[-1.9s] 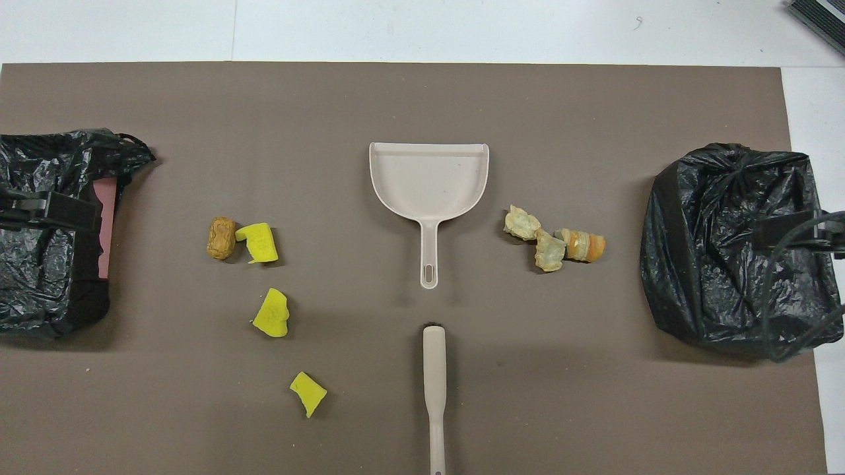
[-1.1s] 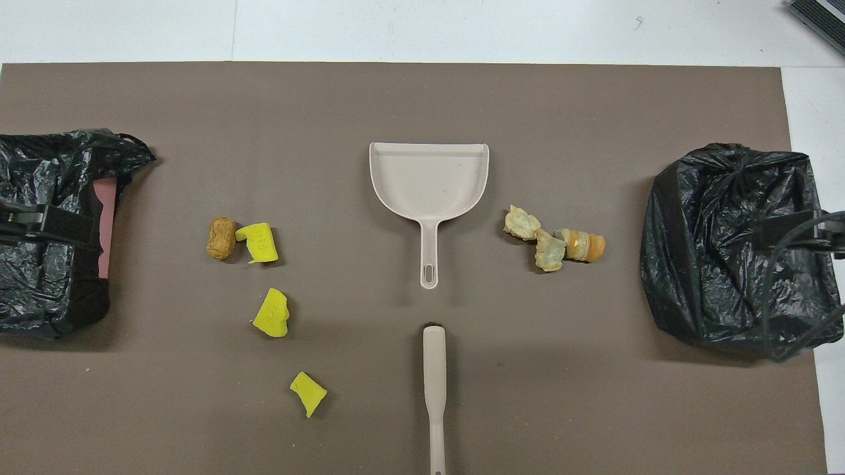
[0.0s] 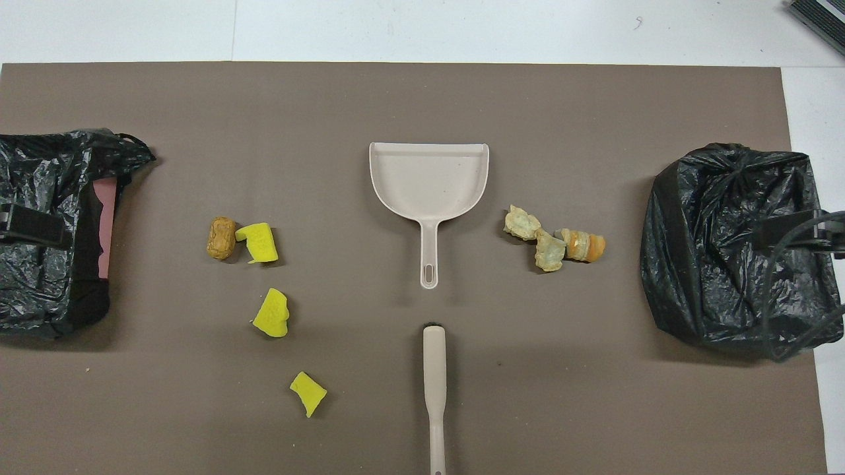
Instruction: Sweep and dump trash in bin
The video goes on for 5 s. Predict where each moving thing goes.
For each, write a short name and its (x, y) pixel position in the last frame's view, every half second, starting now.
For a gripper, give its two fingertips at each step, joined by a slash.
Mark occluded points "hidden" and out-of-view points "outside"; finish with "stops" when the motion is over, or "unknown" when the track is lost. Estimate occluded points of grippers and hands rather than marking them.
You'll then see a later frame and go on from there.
beige hand brush: (436, 404) (436, 404) (436, 404) (436, 404) (436, 404) (436, 404) (436, 404) (436, 404) (425, 395) (380, 367) (316, 322)
robot's left gripper: (63, 240)/outside (107, 245)/(36, 242) (287, 289)/(222, 282) (399, 362)/(340, 355) (443, 412)/(391, 406) (456, 438)/(405, 429) (447, 432)/(416, 429) (441, 432)/(425, 431) (419, 405)/(405, 406) (356, 373)/(342, 371) (283, 334)/(272, 327)

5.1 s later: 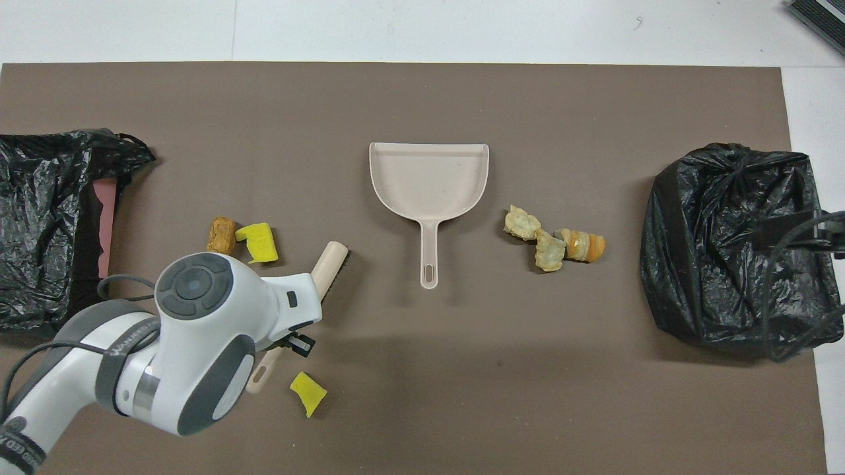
beige dustpan: (429, 193) (429, 193) (429, 193) (429, 193) (429, 193) (429, 192) (427, 188) (417, 187) (403, 232) (383, 261) (380, 265)
beige hand brush: (302, 313) (280, 314) (290, 402) (293, 431) (266, 359) (253, 297) (228, 255) (181, 242) (179, 248) (223, 255) (245, 258)
brown nugget: (222, 237) (222, 237) (222, 237) (222, 237) (222, 237) (222, 237) (222, 237) (222, 237) (230, 238) (254, 239) (274, 241)
notched yellow sponge piece: (259, 241) (259, 241) (259, 241) (259, 241) (259, 241) (258, 237) (256, 216) (256, 216) (261, 215) (276, 213) (294, 210)
large yellow sponge piece: hidden (271, 314) (269, 324) (268, 327) (267, 311) (258, 271) (260, 250) (257, 249) (265, 251) (285, 254) (303, 260)
small yellow sponge piece: (308, 393) (308, 393) (308, 393) (308, 392) (262, 347) (254, 302) (256, 281) (256, 281) (257, 281) (259, 282) (264, 284)
robot's left gripper: (275, 332)/(265, 325) (257, 367)/(249, 357) (261, 442)/(254, 430) (266, 455)/(260, 443) (250, 386)/(242, 377) (239, 311)/(230, 303) (208, 276)/(197, 270) (166, 272)/(153, 270) (199, 279)/(186, 280) (231, 280)/(219, 280) (302, 296)/(290, 295)
robot's right gripper: (835, 249)/(759, 241) (775, 247)/(699, 246) (585, 234)/(522, 230) (475, 244)/(423, 240) (454, 263)/(405, 262) (448, 259)/(423, 260) (449, 252)/(433, 256) (481, 255)/(467, 266) (483, 270)/(477, 286) (460, 281)/(455, 297) (458, 282)/(453, 298)

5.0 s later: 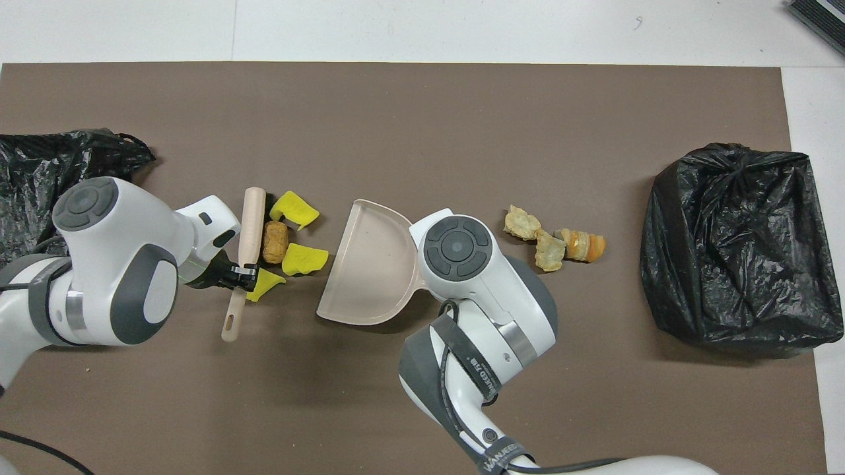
beige dustpan: (380, 265) (380, 265) (380, 265) (381, 264) (386, 262) (388, 261) (388, 261) (392, 256) (397, 252) (403, 251) (408, 251)
beige hand brush: (246, 259) (340, 281) (307, 273) (212, 268) (213, 287) (258, 291) (327, 267) (330, 221) (316, 194) (344, 230) (358, 265)
brown nugget: (275, 241) (385, 244) (391, 244) (397, 242) (404, 241) (407, 240) (410, 240) (416, 236) (421, 231) (427, 239) (430, 259)
notched yellow sponge piece: (294, 210) (365, 192) (359, 191) (356, 191) (358, 191) (360, 191) (361, 190) (367, 185) (370, 181) hidden (393, 218)
large yellow sponge piece: (304, 260) (379, 283) (384, 284) (386, 283) (392, 281) (396, 280) (401, 280) (406, 275) (410, 270) (410, 275) (399, 283)
small yellow sponge piece: (264, 284) hidden hidden (271, 288) (271, 288) (292, 282) (351, 266) (385, 234) (390, 212) (402, 221) (412, 237)
robot's left gripper: (306, 297)/(294, 296) (348, 313)/(336, 311) (269, 289)/(256, 290) (207, 304)/(194, 306) (267, 327)/(254, 328) (361, 333)/(348, 334) (365, 271)/(353, 272) (312, 225)/(299, 223) (332, 228)/(321, 225) (352, 269)/(341, 263) (351, 296)/(339, 290)
robot's right gripper: (458, 282)/(453, 298) (458, 283)/(453, 298) (458, 283)/(453, 299) (465, 287)/(458, 302) (469, 286)/(462, 301) (471, 286)/(464, 301) (471, 286)/(464, 301) (475, 283)/(467, 297) (481, 274)/(474, 289) (486, 269)/(481, 285) (486, 269)/(481, 284)

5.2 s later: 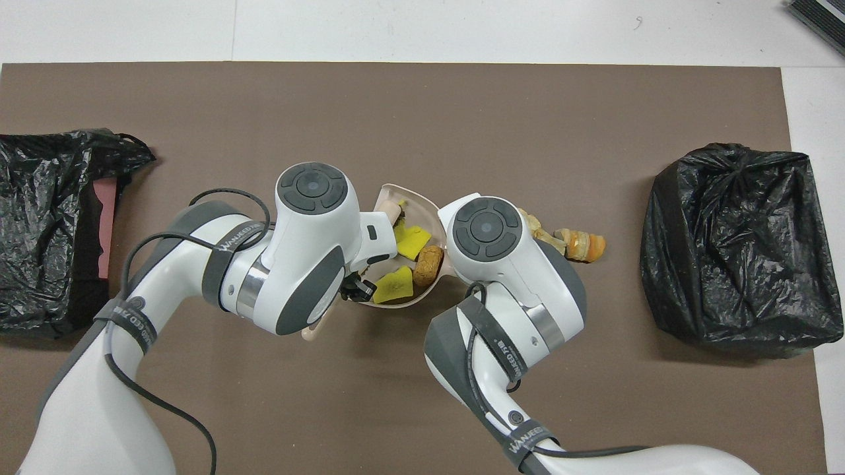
beige dustpan: (408, 251) (412, 244) (424, 240) (434, 244) (434, 244) (444, 236) (490, 195) (586, 176) (736, 199) (802, 225) (828, 249)
beige hand brush: (357, 267) (338, 249) (338, 282) (345, 354) (337, 378) (327, 387) (331, 368) (360, 363) (389, 374) (391, 374) (397, 376)
brown nugget: (428, 265) (431, 258) (440, 255) (448, 255) (450, 249) (461, 242) (512, 205) (609, 188) (762, 207) (829, 231) (808, 237)
notched yellow sponge piece: (393, 218) (386, 208) (384, 225) (392, 269) (388, 274) (391, 263) (430, 218) (524, 198) (678, 228) (745, 262) (759, 287)
large yellow sponge piece: (393, 285) (397, 278) (407, 275) (418, 281) (421, 279) (429, 271) (473, 232) (569, 216) (726, 240) (796, 268) (809, 288)
small yellow sponge piece: (412, 241) (415, 236) (420, 236) (422, 244) (422, 243) (432, 234) (481, 192) (577, 173) (727, 197) (790, 223) (777, 243)
robot's left gripper: (344, 290)/(333, 283) (327, 273)/(315, 268) (354, 328)/(340, 322) (340, 383)/(327, 376) (328, 408)/(316, 400) (317, 417)/(305, 408) (334, 389)/(321, 384) (390, 396)/(376, 395) (398, 398)/(385, 399) (405, 393)/(377, 397) (393, 349)/(344, 354)
robot's right gripper: (486, 269)/(481, 284) (496, 258)/(490, 274) (507, 262)/(501, 278) (507, 264)/(501, 279) (507, 264)/(502, 280) (509, 262)/(503, 277) (592, 223)/(583, 239) (743, 211)/(734, 228) outside outside outside

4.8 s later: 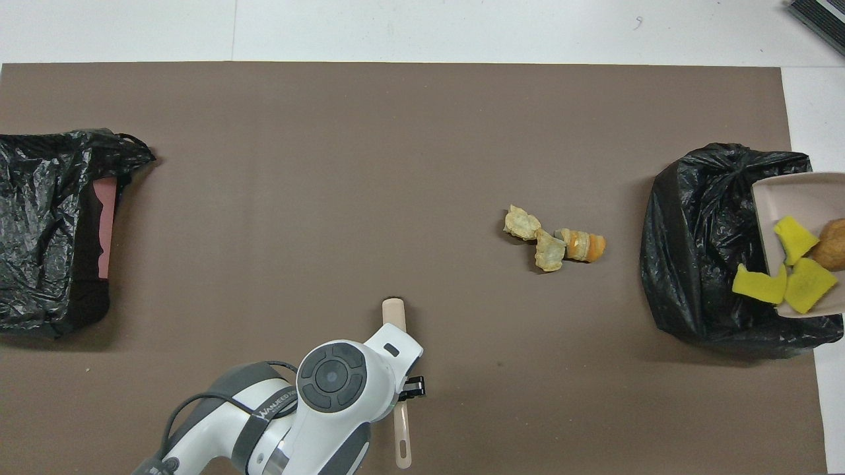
beige dustpan: (826, 245) (829, 253) (834, 258) (835, 255) (839, 233) (763, 223) (655, 190) (536, 167) (454, 148) (404, 150) (392, 155)
brown nugget: (836, 245) (768, 225) (735, 235) (722, 239) (722, 239) hidden hidden (722, 239) stops
large yellow sponge piece: (809, 285) (809, 293) (790, 295) (774, 288) hidden (796, 301) hidden (796, 301) stops
small yellow sponge piece: (795, 239) (751, 250) (758, 246) (762, 244) (762, 244) hidden hidden (762, 244) stops
robot's left gripper: (410, 379)/(361, 386) (349, 298)/(301, 301) (263, 242)/(215, 240) (193, 215)/(139, 210) (136, 212)/(70, 204) (118, 221)/(47, 212) (115, 226)/(45, 218) (119, 226)/(49, 218) (123, 227)/(53, 219) (133, 233)/(66, 224) (165, 214)/(101, 203)
robot's right gripper: outside outside outside outside outside outside (705, 243)/(686, 259) (529, 239)/(510, 244) (440, 224)/(423, 226) (410, 222)/(394, 222) (405, 229)/(389, 230)

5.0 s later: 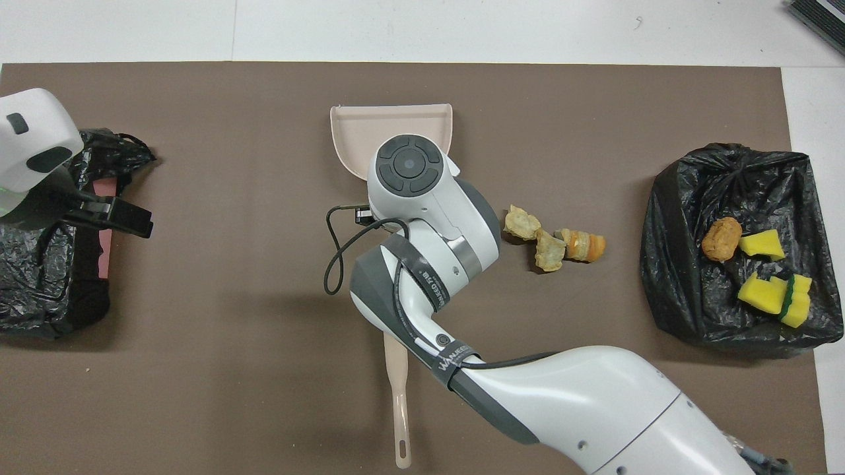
beige dustpan: (392, 156) (392, 163) (392, 164) (392, 164) (392, 164) (387, 158) (366, 135) (342, 116) (293, 130) (317, 172) (367, 222)
beige hand brush: (397, 376) (397, 376) (397, 376) (397, 376) (397, 376) (397, 376) (397, 376) (397, 376) (435, 344) (515, 307) (606, 272)
robot's left gripper: (167, 213)/(103, 202) (226, 187)/(169, 178) (307, 172)/(255, 170) (382, 185)/(334, 187) (414, 204)/(372, 207) (397, 204)/(381, 206) (350, 171)/(333, 169) (307, 166)/(290, 161) (241, 173)/(227, 162) (228, 198)/(223, 182) (306, 236)/(304, 220)
robot's right gripper: (405, 230)/(389, 230) (416, 226)/(374, 227) (436, 270)/(382, 270) (445, 382)/(390, 388) (431, 415)/(380, 420) (428, 422)/(379, 428) (419, 423)/(386, 427) (411, 420)/(397, 422) (440, 398)/(425, 400) (533, 349)/(518, 351) (640, 311)/(624, 313)

